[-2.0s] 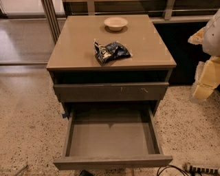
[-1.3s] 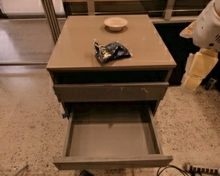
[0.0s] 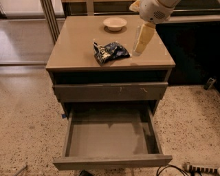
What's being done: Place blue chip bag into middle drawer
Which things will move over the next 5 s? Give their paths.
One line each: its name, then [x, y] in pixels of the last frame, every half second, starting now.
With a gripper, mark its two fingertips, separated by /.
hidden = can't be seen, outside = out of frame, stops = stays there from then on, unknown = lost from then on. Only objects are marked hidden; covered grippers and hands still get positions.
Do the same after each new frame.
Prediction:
blue chip bag: [112, 52] [112, 52] [112, 52] [112, 52] [112, 52] [112, 52] [112, 52] [111, 51] [111, 50] [112, 50] [107, 51]
robot gripper: [136, 54]/[130, 8] [124, 56]/[119, 15] [119, 60]/[115, 24] [118, 64]/[115, 31] [118, 67]/[115, 34] [115, 65]/[110, 33] [112, 65]/[108, 37] [110, 58]/[107, 45] [109, 54]/[107, 48] [108, 54]/[107, 49] [103, 52]/[101, 47]

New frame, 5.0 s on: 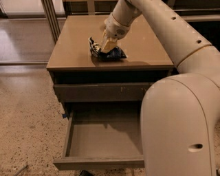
blue chip bag: [107, 51] [102, 54] [108, 59] [113, 69] [114, 78] [117, 94] [122, 111] [123, 119] [121, 121] [116, 125] [112, 130]
robot gripper: [103, 52]/[101, 47] [98, 48]/[96, 43] [106, 52]/[103, 47] [112, 61]/[109, 55] [114, 71]/[110, 65] [117, 87]/[113, 82] [122, 106]/[118, 101] [123, 114]/[119, 110] [122, 117]/[119, 113] [117, 121]/[114, 117] [112, 125]/[110, 122]

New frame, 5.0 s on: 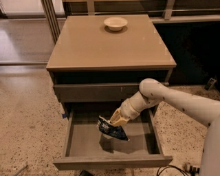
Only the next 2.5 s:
blue chip bag: [112, 130] [110, 135] [108, 140] [107, 144] [108, 144] [106, 146]
robot gripper: [112, 125]/[110, 122] [109, 131]/[107, 127] [106, 136]/[104, 133] [104, 140]/[102, 136] [104, 140]/[102, 136] [108, 150]/[104, 125]

